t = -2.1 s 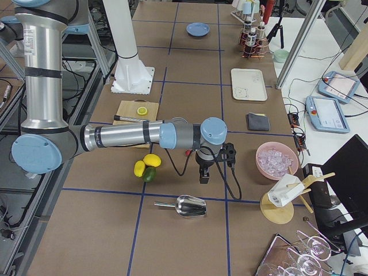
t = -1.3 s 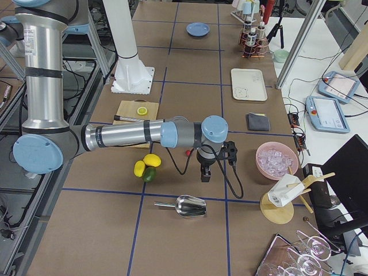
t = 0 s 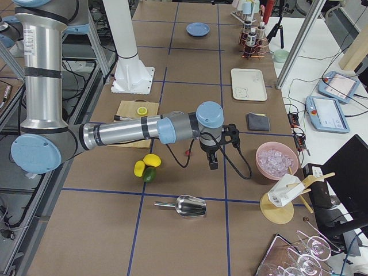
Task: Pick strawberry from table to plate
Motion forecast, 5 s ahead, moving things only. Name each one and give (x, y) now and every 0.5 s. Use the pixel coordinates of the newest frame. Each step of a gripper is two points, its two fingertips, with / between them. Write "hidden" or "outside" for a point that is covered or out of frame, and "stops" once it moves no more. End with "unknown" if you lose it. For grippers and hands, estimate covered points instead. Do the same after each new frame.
blue plate: (198, 29) (198, 29) (198, 29) (198, 29) (198, 29) (198, 30) (199, 32) (199, 33) (198, 51) (196, 69) (195, 73)
left gripper: (213, 3)/(213, 2) (210, 11)/(210, 9) (207, 18)/(207, 16) (203, 22)/(203, 20) (200, 25)/(200, 24) (200, 26)/(200, 24) (201, 26)/(201, 25) (202, 27)/(202, 25) (200, 45)/(200, 44) (198, 62)/(198, 61) (196, 66)/(196, 64)

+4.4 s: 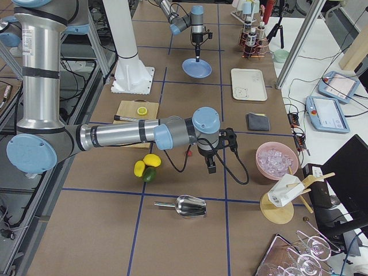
blue plate: (197, 68) (196, 72) (195, 76) (194, 80) stops
right gripper: (212, 173)/(212, 168) (212, 173)/(212, 168) (212, 173)/(212, 167) (211, 171)/(211, 166) (210, 163)/(210, 158) (208, 155)/(208, 150) (207, 147)/(207, 143) (203, 152)/(203, 147) (199, 156)/(198, 152) (195, 161)/(194, 156) (194, 160)/(193, 155)
left gripper: (198, 62)/(198, 60) (197, 65)/(197, 63) (195, 69)/(195, 67) (196, 70)/(196, 68) (203, 56)/(205, 53) (210, 42)/(213, 37) (217, 28)/(222, 23) (218, 22)/(221, 18) (218, 16)/(220, 12) (218, 10)/(219, 7) (219, 10)/(219, 7)

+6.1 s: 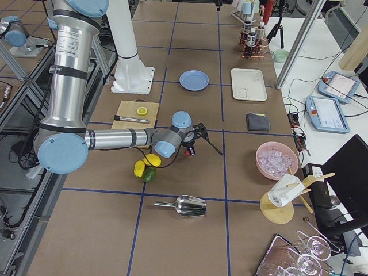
red strawberry: (188, 153) (188, 152) (189, 151) (190, 146) (198, 119) (198, 95) (199, 71) (197, 75) (194, 79) stops
right gripper: (193, 155)/(191, 152) (192, 154)/(191, 151) (191, 153)/(190, 150) (191, 147)/(191, 145) (198, 121)/(198, 118) (199, 96)/(199, 94) (199, 73)/(199, 71) (197, 76)/(197, 74) (194, 80)/(194, 78) (194, 82)/(194, 79) (195, 83)/(195, 79)

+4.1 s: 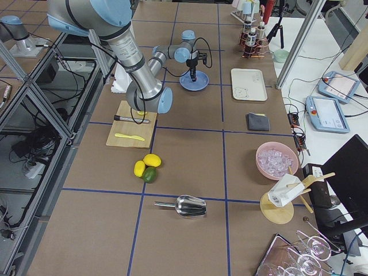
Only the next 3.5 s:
right gripper: (194, 81)/(194, 79) (194, 82)/(194, 78) (200, 87)/(201, 83) (221, 103)/(224, 99) (224, 125)/(227, 121) (214, 152)/(216, 147) (205, 178)/(206, 173) (200, 192)/(200, 187)

